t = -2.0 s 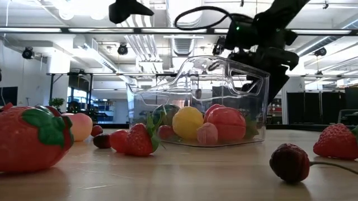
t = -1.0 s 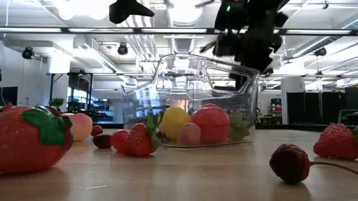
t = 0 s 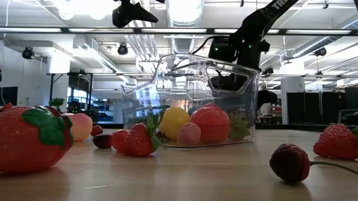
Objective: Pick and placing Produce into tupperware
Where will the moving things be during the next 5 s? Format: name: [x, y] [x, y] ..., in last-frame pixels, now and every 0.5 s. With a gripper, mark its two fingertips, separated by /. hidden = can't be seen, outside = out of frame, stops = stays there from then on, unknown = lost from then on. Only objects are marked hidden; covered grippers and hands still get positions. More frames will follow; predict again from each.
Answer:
small red cherry: hidden hidden hidden hidden [195, 30] [185, 84] hidden hidden hidden hidden hidden
robot's left gripper: [158, 20]/[164, 3] [158, 20]/[164, 3] [157, 22]/[162, 5] [157, 22]/[162, 5] [155, 24]/[160, 8] [131, 27]/[136, 11] [121, 34]/[125, 17] [104, 51]/[109, 29] [110, 49]/[116, 24] [111, 47]/[109, 24] [109, 55]/[102, 36]
robot's right gripper: [231, 121]/[246, 124] [234, 133]/[249, 135] [235, 132]/[244, 133] [232, 120]/[239, 122] [199, 18]/[201, 28] [181, 20]/[188, 36] [262, 25]/[264, 41] [324, 24]/[305, 39] outside/[346, 50] [313, 68]/[294, 84] [334, 116]/[313, 123]

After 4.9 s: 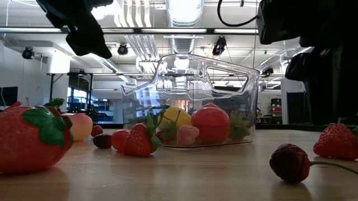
red strawberry: [338, 142] [338, 142] [337, 142] [335, 141] [309, 60] hidden hidden hidden hidden hidden hidden
robot's left gripper: [109, 55]/[102, 36] [107, 57]/[100, 39] [107, 57]/[100, 39] [107, 57]/[100, 39] [107, 57]/[100, 39] [102, 58]/[96, 38] [84, 72]/[81, 63] [90, 98]/[88, 92] [93, 118]/[91, 120] [97, 128]/[95, 131] [95, 136]/[94, 138]
robot's right gripper: [335, 114]/[314, 122] [352, 144]/[325, 142] [343, 145]/[324, 142] [341, 148]/[326, 146] [316, 80]/[305, 90] [214, 23]/[219, 34] [189, 27]/[200, 47] [206, 36]/[222, 47] [210, 37]/[223, 43] [218, 32]/[229, 35] [223, 35]/[233, 36]

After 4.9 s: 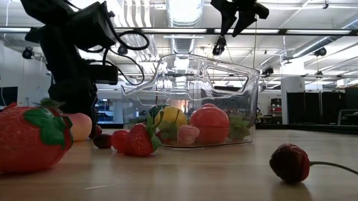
small dark red fruit: [96, 131] [96, 131] [101, 102] [125, 67] [145, 57] hidden hidden hidden hidden hidden hidden
robot's left gripper: [95, 134]/[94, 137] [95, 136]/[95, 137] [101, 107]/[101, 107] [139, 45]/[139, 43] [148, 53]/[146, 44] [119, 58]/[113, 40] [91, 41]/[76, 17] [71, 52]/[54, 28] [64, 73]/[46, 55] [63, 74]/[46, 57] [65, 75]/[49, 58]
robot's right gripper: [223, 35]/[233, 36] [222, 35]/[232, 36] [221, 36]/[231, 37] [219, 35]/[230, 38] [216, 29]/[227, 34] outside/[224, 7] outside [301, 15]/[285, 45] [307, 106]/[283, 108] [299, 149]/[271, 138] [297, 170]/[268, 152]

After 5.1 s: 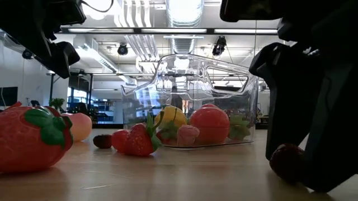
dark cherry with long stem: [290, 164] [288, 163] [254, 110] [211, 45] hidden hidden hidden hidden hidden hidden hidden
small leafy strawberry: hidden hidden hidden hidden hidden hidden hidden hidden hidden [124, 62] [153, 61]
robot's left gripper: [65, 75]/[49, 58] [65, 75]/[49, 58] [65, 75]/[49, 58] [66, 74]/[49, 58] [61, 81]/[53, 65] [70, 100]/[55, 98] [67, 126]/[49, 131] [69, 130]/[61, 132] [73, 123]/[66, 125] [125, 55]/[123, 53] [153, 67]/[154, 64]
robot's right gripper: [297, 172]/[268, 154] [289, 168]/[271, 158] [277, 142]/[270, 140] [214, 25]/[216, 29] [191, 48]/[199, 58] [206, 41]/[214, 48] [211, 46]/[218, 50] [210, 46]/[218, 50] [211, 47]/[218, 51] [218, 48]/[228, 49] [230, 33]/[243, 34]

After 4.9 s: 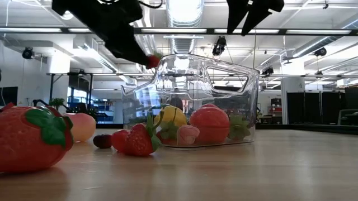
robot's left gripper: [150, 65]/[150, 63] [107, 76]/[104, 71] [35, 98]/[19, 90] [29, 127]/[16, 124] [18, 145]/[4, 150] [20, 144]/[10, 147] [25, 135]/[21, 136] [47, 90]/[45, 89] [39, 100]/[33, 97] [35, 103]/[29, 99] [24, 113]/[28, 112]
robot's right gripper: [230, 34]/[242, 35] [233, 37]/[245, 38] [236, 43]/[248, 43] [236, 44]/[248, 44] [235, 44]/[247, 44] [235, 45]/[247, 45] [235, 45]/[247, 45] [235, 45]/[247, 45] [235, 45]/[248, 46] [232, 42]/[247, 46] [235, 46]/[248, 48]

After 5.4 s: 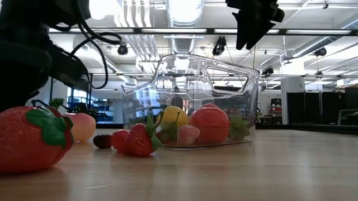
robot's left gripper: [3, 135]/[4, 135] [5, 144]/[5, 146] [38, 126]/[40, 127] [49, 119]/[42, 120] [47, 127]/[35, 129] [45, 138]/[32, 141] [35, 142]/[29, 144] [30, 140]/[30, 140] [95, 46]/[95, 46] [162, 49]/[163, 48] [123, 65]/[126, 50]
robot's right gripper: [239, 49]/[248, 48] [237, 48]/[246, 47] [234, 50]/[244, 48] [233, 50]/[243, 48] [233, 49]/[244, 49] [232, 49]/[243, 49] [232, 49]/[243, 48] [233, 49]/[244, 49] [233, 44]/[244, 44] [246, 6]/[258, 12] [253, 19]/[264, 25]

